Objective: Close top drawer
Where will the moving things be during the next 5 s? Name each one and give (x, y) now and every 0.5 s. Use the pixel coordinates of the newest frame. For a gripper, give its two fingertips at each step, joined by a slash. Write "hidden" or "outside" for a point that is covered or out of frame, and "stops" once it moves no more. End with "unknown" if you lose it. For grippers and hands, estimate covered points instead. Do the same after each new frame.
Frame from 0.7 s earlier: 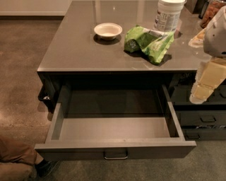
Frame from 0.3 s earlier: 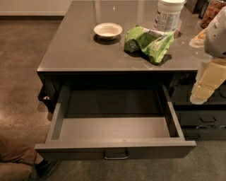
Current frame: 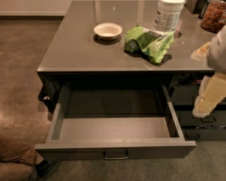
dark gray drawer with metal handle: (115, 121) (115, 121) (115, 121) (115, 121) (115, 121) (115, 121) (115, 121) (115, 121) (115, 117) (114, 110) (114, 102)
robot gripper with yellow fingers: (192, 57)/(199, 115) (189, 81)/(200, 141) (185, 103)/(194, 150) (179, 124)/(184, 150) (174, 145)/(174, 150) (170, 153)/(170, 158) (164, 162)/(165, 167) (156, 159)/(156, 163) (150, 148)/(154, 169) (147, 132)/(154, 175) (141, 122)/(148, 167)

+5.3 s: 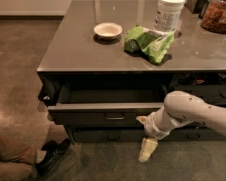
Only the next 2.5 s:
dark gray drawer with metal handle: (114, 97) (114, 97) (114, 94) (113, 89) (113, 86) (113, 85)
robot gripper with yellow fingers: (137, 118)/(142, 160) (131, 118)/(134, 141) (130, 115)/(131, 131) (131, 103)/(132, 133) (133, 97)/(133, 131) (133, 95)/(133, 128)

